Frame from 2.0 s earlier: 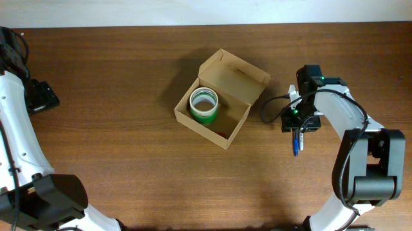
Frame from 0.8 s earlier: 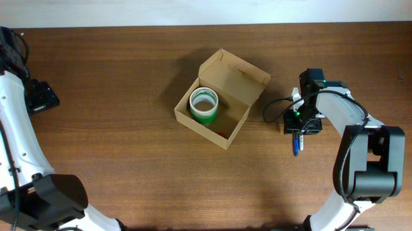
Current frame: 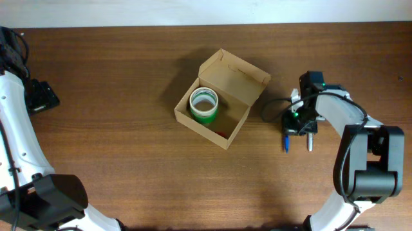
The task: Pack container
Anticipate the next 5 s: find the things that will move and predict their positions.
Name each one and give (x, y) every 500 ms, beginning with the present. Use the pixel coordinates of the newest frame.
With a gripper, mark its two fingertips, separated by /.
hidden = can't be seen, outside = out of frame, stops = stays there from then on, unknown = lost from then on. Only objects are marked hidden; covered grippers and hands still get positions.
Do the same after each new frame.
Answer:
blue pen: (286, 130) (296, 62) (241, 81) (225, 97) (209, 114) (202, 123) (199, 127) stops
robot's right gripper: (287, 133)/(287, 133) (293, 62)/(293, 62) (239, 81)/(239, 81) (217, 100)/(217, 100) (206, 113)/(206, 112) (202, 125)/(202, 125) (199, 127)/(205, 120) (270, 71)/(285, 62) (342, 91)/(367, 91) (303, 120)/(321, 119) (311, 129)/(326, 132)

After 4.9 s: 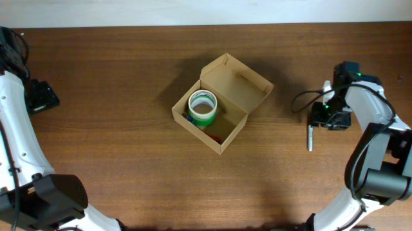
white marker with black cap: (310, 131) (310, 131) (310, 131) (310, 131) (310, 130) (315, 96) (291, 90) (249, 104) (206, 117) (204, 123) (200, 127)
robot's right gripper: (312, 127)/(327, 129) (307, 129)/(322, 132) (301, 134)/(314, 136) (302, 137)/(313, 138) (309, 136)/(309, 136) (307, 118)/(307, 118) (295, 54)/(295, 54) (221, 100)/(221, 100) (209, 119)/(209, 119) (207, 125)/(208, 124) (202, 130)/(202, 130)

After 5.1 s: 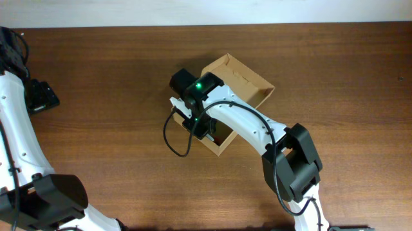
cardboard box with hinged lid: (223, 105) (221, 107) (221, 107) (221, 107) (221, 107) (221, 107) (214, 100) (206, 94) stops
green and white tape rolls: hidden hidden (202, 110) (202, 110) (202, 110) (202, 110) (198, 108) (193, 107) stops
robot's left gripper: (5, 127)/(47, 110) (5, 127)/(47, 110) (5, 127)/(47, 110) (9, 124)/(50, 106) (80, 98)/(89, 92) (138, 88)/(138, 88) (151, 92)/(151, 92) (149, 82)/(149, 82) (165, 98)/(165, 98) (177, 91)/(177, 91) (170, 79)/(170, 79)
robot's right gripper: (201, 131)/(201, 131) (199, 134)/(205, 127) (198, 91)/(209, 81) (326, 62)/(349, 58) (313, 111)/(314, 111) (274, 118)/(274, 118) (253, 89)/(253, 89) (242, 78)/(242, 78) (251, 83)/(251, 83) (244, 99)/(244, 99) (239, 93)/(239, 93)

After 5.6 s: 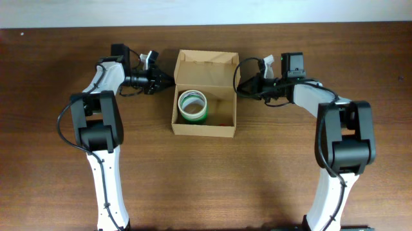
cardboard box with hinged lid: (205, 94) (205, 94) (205, 90) (205, 87) (196, 92) (193, 95) (194, 102) (196, 109) stops
green and white tape rolls: (192, 107) (192, 107) (192, 107) (192, 107) (184, 112) (182, 115) (182, 112) hidden hidden hidden hidden
robot's left gripper: (177, 81)/(177, 81) (178, 76)/(178, 76) (181, 68)/(181, 68) (181, 67)/(181, 67) (178, 54)/(178, 54) (177, 67)/(177, 67) (172, 65)/(172, 65) (174, 72)/(174, 72) (171, 91)/(171, 91) (169, 108)/(169, 108) (168, 129)/(168, 129)
robot's right gripper: (237, 89)/(237, 89) (233, 84)/(233, 84) (232, 80)/(232, 80) (230, 77)/(230, 77) (218, 70)/(218, 70) (221, 70)/(221, 70) (226, 64)/(226, 64) (228, 70)/(228, 70) (234, 89)/(234, 89) (231, 106)/(231, 106) (230, 119)/(230, 119)

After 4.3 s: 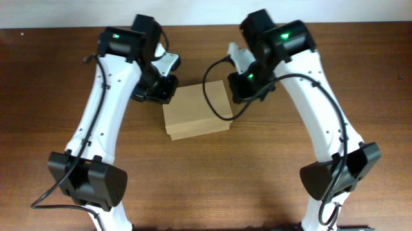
robot's left gripper: (169, 102)/(169, 102) (168, 125)/(168, 125) (168, 130)/(168, 130) (136, 86)/(136, 86) (83, 71)/(122, 70) stops
robot's right gripper: (233, 101)/(233, 101) (231, 113)/(231, 113) (230, 121)/(230, 121) (272, 64)/(272, 64) (284, 58)/(320, 59) (284, 58)/(320, 59) (287, 39)/(324, 40) (292, 97)/(329, 96) (285, 141)/(318, 138) (288, 141)/(322, 137) (283, 143)/(316, 139)

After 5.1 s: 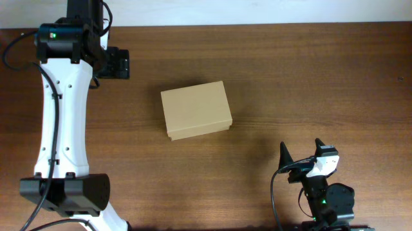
robot's left gripper: (82, 71)/(121, 71) (82, 71)/(122, 71) (73, 124)/(116, 124) (68, 172)/(111, 170) (26, 126)/(79, 110) (69, 144)/(110, 132) (77, 150)/(115, 141) stops

